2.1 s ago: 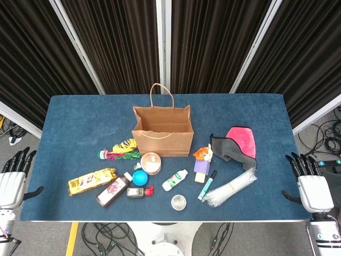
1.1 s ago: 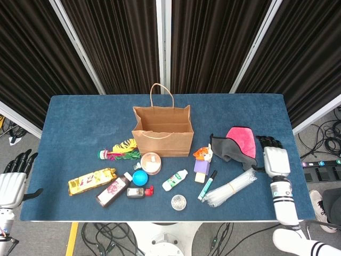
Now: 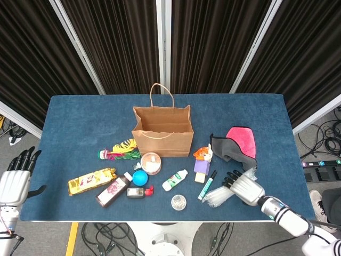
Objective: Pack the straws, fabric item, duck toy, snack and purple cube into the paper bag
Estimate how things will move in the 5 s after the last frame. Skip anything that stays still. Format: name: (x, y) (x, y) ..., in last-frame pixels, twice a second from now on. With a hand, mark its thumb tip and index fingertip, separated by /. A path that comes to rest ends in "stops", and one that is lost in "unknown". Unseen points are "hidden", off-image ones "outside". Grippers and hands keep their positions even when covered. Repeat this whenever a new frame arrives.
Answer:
bundle of clear straws: (230, 188) (233, 190) (230, 185) (211, 159) (170, 118) (163, 106) (163, 111) (154, 124) (153, 127) stops
left robot hand: (45, 186)/(40, 150) (44, 186)/(39, 151) (45, 187)/(40, 151) (47, 186)/(42, 151) (42, 183)/(36, 147) (40, 182)/(34, 147) (42, 182)/(36, 146) (42, 182)/(36, 146) (42, 182)/(36, 146) (47, 184)/(43, 148) (47, 186)/(44, 151)
right robot hand: (230, 192)/(223, 183) (230, 193)/(220, 185) (228, 190)/(217, 179) (212, 170)/(203, 151) (167, 129)/(165, 107) (154, 113)/(165, 93) (158, 115)/(171, 93) (155, 123)/(161, 89) (159, 126)/(162, 87) (217, 143)/(217, 114) (237, 157)/(240, 129)

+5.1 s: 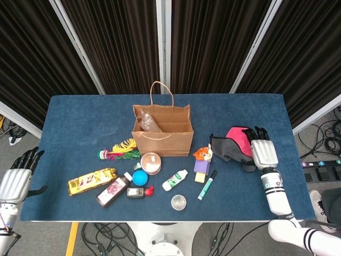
grey and pink cloth: (236, 147) (236, 147) (236, 147) (234, 147) (231, 146) (229, 149) (225, 144) (218, 131) (199, 117) (174, 114) (163, 113)
right robot hand: (239, 159)/(242, 131) (236, 159)/(241, 127) (241, 157)/(251, 128) (237, 156)/(246, 127) (233, 155)/(238, 127) (231, 157)/(228, 137) (227, 153)/(226, 135) (222, 143)/(220, 122) (202, 125)/(198, 106) (175, 114)/(167, 103) (165, 112)/(154, 99)

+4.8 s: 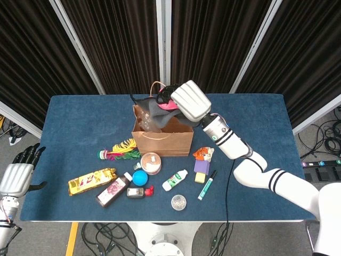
grey and pink cloth: (165, 113) (160, 114) (157, 114) (157, 116) (159, 118) (159, 118) (158, 118) (156, 118) (154, 118) (154, 119) (158, 121)
right robot hand: (166, 111)/(158, 100) (163, 113)/(149, 98) (161, 115)/(144, 98) (157, 118)/(138, 89) (155, 110)/(145, 72) (148, 121)/(138, 86) (154, 133)/(146, 98) (156, 144)/(150, 111) (153, 145)/(148, 112) (148, 140)/(144, 103) (164, 141)/(156, 102)

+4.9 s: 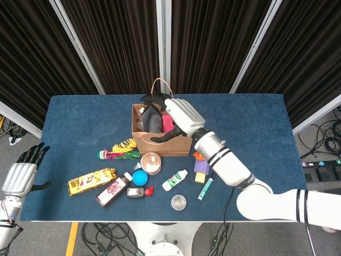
orange and white duck packet: (204, 154) (204, 154) (204, 154) (204, 154) (204, 153) (213, 151) (215, 150) (215, 150) (214, 151) (215, 148) (218, 125)
right robot hand: (151, 139)/(141, 99) (215, 147)/(214, 114) (220, 153)/(220, 125) (203, 158)/(203, 131) (199, 160)/(199, 135) (223, 151)/(227, 124) (219, 160)/(219, 134) (219, 164)/(215, 139) (216, 161)/(213, 140) (214, 155)/(213, 138) (215, 133)/(217, 113)

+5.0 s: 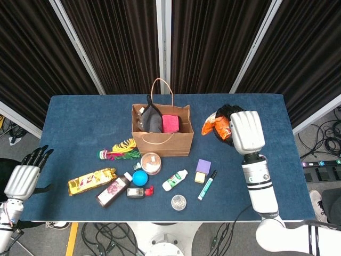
orange and white duck packet: (218, 125) (184, 109) (166, 122) (173, 128) (176, 131) stops
gold snack pack: (92, 181) (92, 181) (92, 181) (92, 181) (92, 181) (92, 181) (92, 181) (92, 181) (94, 180) (94, 180) (96, 175)
left robot hand: (53, 185)/(53, 150) (47, 184)/(46, 148) (45, 183)/(44, 148) (51, 185)/(51, 149) (61, 186)/(61, 151) (69, 189)/(70, 154) (73, 193)/(73, 159) (80, 196)/(82, 164) (83, 193)/(85, 165) (84, 191)/(85, 172) (84, 188)/(85, 169)
right robot hand: (215, 133)/(217, 113) (182, 118)/(183, 98) (162, 126)/(159, 98) (198, 129)/(197, 97) (233, 146)/(234, 114) (246, 156)/(248, 124) (247, 154)/(248, 122) (248, 154)/(249, 122) (250, 155)/(251, 123) (250, 155)/(250, 124) (251, 155)/(253, 125)

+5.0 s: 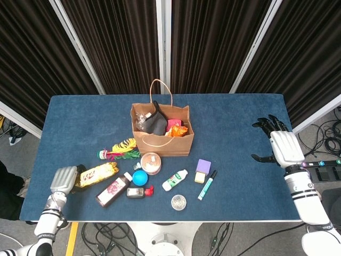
gold snack pack: (96, 175) (85, 153) (81, 121) (109, 112) (139, 110) (157, 111) (165, 120) (168, 124) stops
left robot hand: (84, 188)/(85, 169) (73, 169)/(74, 148) (73, 136)/(69, 116) (97, 124)/(97, 103) (124, 120)/(126, 98) (141, 120)/(145, 98) (145, 122)/(154, 92) (143, 120)/(155, 86) (96, 109)/(97, 74) (61, 149)/(58, 117) (53, 153)/(47, 122)
right robot hand: (251, 155)/(253, 125) (253, 150)/(256, 117) (257, 149)/(262, 114) (261, 147)/(267, 113) (267, 147)/(273, 113) (271, 147)/(279, 113) (272, 147)/(281, 113) (272, 147)/(281, 113) (266, 153)/(272, 119) (241, 175)/(241, 147) (218, 180)/(217, 154)

